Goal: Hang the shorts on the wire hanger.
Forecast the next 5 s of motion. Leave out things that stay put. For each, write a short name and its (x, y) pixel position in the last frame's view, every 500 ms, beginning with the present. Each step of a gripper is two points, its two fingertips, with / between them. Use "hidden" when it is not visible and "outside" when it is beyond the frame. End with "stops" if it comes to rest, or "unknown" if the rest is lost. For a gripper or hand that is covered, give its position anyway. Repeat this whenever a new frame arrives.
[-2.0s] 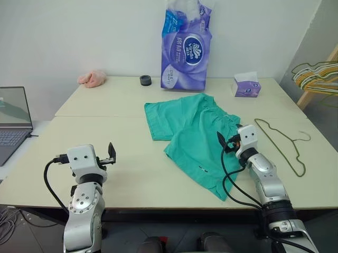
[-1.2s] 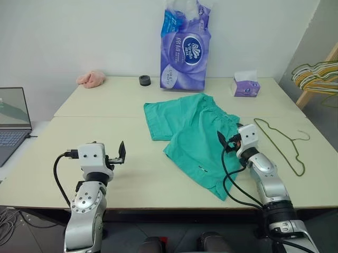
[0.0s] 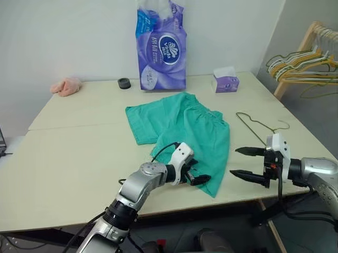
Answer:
teal shorts: (184, 137) (181, 137) (170, 131) (161, 138) (156, 143) (149, 111) (154, 141) (160, 160) (160, 164) (156, 165) (149, 167)
green wire hanger: (265, 135) (262, 134) (259, 133) (265, 135) (263, 134) (262, 134) (264, 135) (269, 138) (271, 138) (267, 137) (258, 132)
left gripper: (198, 161)/(211, 177) (200, 166)/(207, 175) (167, 166)/(168, 168) (144, 179)/(145, 180) (136, 184)/(137, 186) (108, 113)/(109, 115) (117, 188)/(117, 190) (118, 212)/(117, 220) (131, 180)/(134, 200) (156, 135)/(168, 156) (172, 133)/(180, 155)
right gripper: (229, 171)/(235, 150) (225, 174)/(229, 151) (223, 163)/(227, 140) (206, 149)/(203, 127) (192, 139)/(192, 137) (182, 77)/(182, 75) (201, 154)/(201, 152) (204, 186)/(200, 178) (208, 174)/(207, 156) (231, 132)/(245, 120) (263, 134)/(279, 130)

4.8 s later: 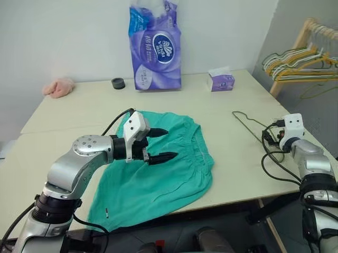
green wire hanger: (261, 133) (255, 131) (248, 130) (235, 123) (194, 117) (170, 124) (161, 129) (161, 131) (162, 135) (166, 142) (169, 147)
left gripper: (169, 132)/(178, 153) (175, 135)/(183, 159) (163, 129)/(172, 150) (144, 120)/(157, 137) (127, 116)/(141, 127) (137, 134)/(148, 147) (146, 150)/(151, 158) (147, 156)/(149, 159) (146, 159)/(148, 161) (147, 160)/(148, 163) (148, 158)/(149, 164)
right gripper: (264, 132)/(283, 127) (262, 137)/(273, 134) (256, 136)/(262, 134) (246, 128)/(248, 126) (211, 112)/(212, 110) (189, 115)/(189, 113) (180, 118)/(180, 116) (185, 129)/(184, 117) (196, 138)/(195, 118) (196, 144)/(196, 133) (197, 149)/(197, 146)

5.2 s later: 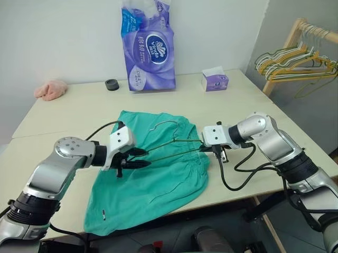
teal shorts: (148, 168) (149, 168) (150, 167) (150, 167) (149, 167) (147, 167) (147, 162) (144, 166) (140, 168) stops
green wire hanger: (171, 148) (199, 143) (229, 139) (227, 141) (212, 139) (201, 137) (191, 119) (177, 124) (170, 129) (171, 131) (172, 131)
left gripper: (148, 153)/(152, 163) (137, 151)/(142, 164) (131, 163)/(135, 177) (137, 166)/(142, 179) (137, 163)/(143, 176) (139, 157)/(145, 169) (128, 117)/(145, 133) (125, 99)/(136, 121) (132, 116)/(146, 146) (139, 133)/(144, 143) (143, 140)/(145, 142)
right gripper: (199, 150)/(200, 147) (219, 159)/(219, 157) (238, 170)/(239, 168) (236, 170)/(237, 168) (220, 166)/(221, 164) (202, 162)/(203, 160) (197, 145)/(198, 143) (193, 148)/(194, 146) (189, 151)/(190, 148) (192, 148)/(193, 145) (201, 152)/(203, 144)

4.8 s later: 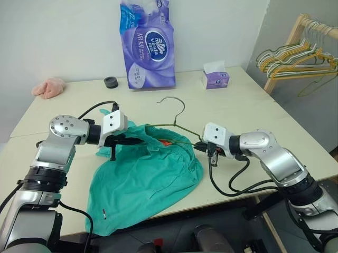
teal shorts: (139, 170) (139, 171) (140, 171) (140, 170) (144, 169) (154, 171) (160, 176) (162, 178) stops
green wire hanger: (171, 132) (172, 130) (172, 126) (171, 123) (169, 117) (165, 116) (163, 135) (161, 141) (163, 140) (164, 139) (162, 142)
left gripper: (142, 139)/(144, 141) (144, 141)/(146, 143) (143, 141)/(145, 143) (141, 139)/(143, 141) (140, 137)/(142, 139) (135, 142)/(137, 144) (129, 155)/(131, 157) (127, 157)/(128, 159) (129, 158)/(130, 160) (131, 159)/(132, 161) (128, 158)/(129, 160)
right gripper: (193, 148)/(194, 144) (211, 158)/(215, 144) (208, 171)/(214, 151) (198, 167)/(201, 158) (193, 163)/(194, 162) (205, 161)/(206, 160) (210, 163)/(211, 162) (212, 164)/(213, 163) (213, 165)/(214, 163) (215, 166)/(216, 164) (212, 163)/(214, 161)

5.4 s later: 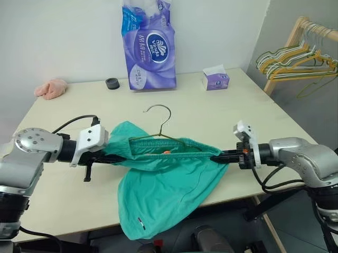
teal shorts: (163, 176) (164, 175) (167, 176) (168, 178) (169, 178) (169, 177) (170, 176) (175, 176) (183, 177) (190, 179) (190, 179)
green wire hanger: (160, 144) (167, 146) (172, 148) (173, 150) (174, 150) (176, 149) (179, 147) (186, 148) (195, 149) (202, 149) (204, 151)
left gripper: (125, 158)/(127, 160) (134, 159)/(136, 161) (139, 162)/(141, 163) (142, 163)/(143, 165) (141, 159)/(143, 163) (138, 148)/(142, 159) (133, 138)/(140, 155) (128, 134)/(133, 147) (128, 136)/(129, 140) (130, 131)/(131, 134) (134, 120)/(135, 124)
right gripper: (210, 159)/(211, 157) (197, 153)/(200, 146) (195, 158)/(201, 141) (196, 166)/(204, 144) (192, 169)/(201, 151) (191, 164)/(197, 154) (193, 160)/(195, 157) (200, 161)/(202, 159) (208, 165)/(210, 163) (216, 167)/(218, 165) (218, 170)/(219, 168)

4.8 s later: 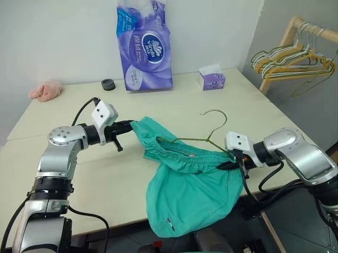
teal shorts: (190, 179) (190, 180) (187, 178) (189, 174) (192, 170) (214, 166) (261, 159) (318, 129) (322, 120) (324, 121) (322, 119)
green wire hanger: (202, 149) (206, 154) (198, 153) (205, 146) (212, 139) (247, 137) (309, 136) hidden hidden hidden hidden
left gripper: (134, 122)/(135, 125) (134, 118)/(135, 122) (134, 116)/(135, 121) (133, 115)/(138, 127) (132, 114)/(141, 133) (164, 115)/(172, 139) (212, 107)/(220, 135) (261, 89)/(275, 120) (292, 61)/(313, 93) (304, 57)/(327, 88) (309, 57)/(331, 88)
right gripper: (216, 168)/(218, 166) (221, 174)/(222, 172) (211, 172)/(212, 170) (215, 168)/(216, 166) (219, 163)/(220, 161) (247, 164)/(249, 162) (301, 166)/(302, 164) outside outside outside outside

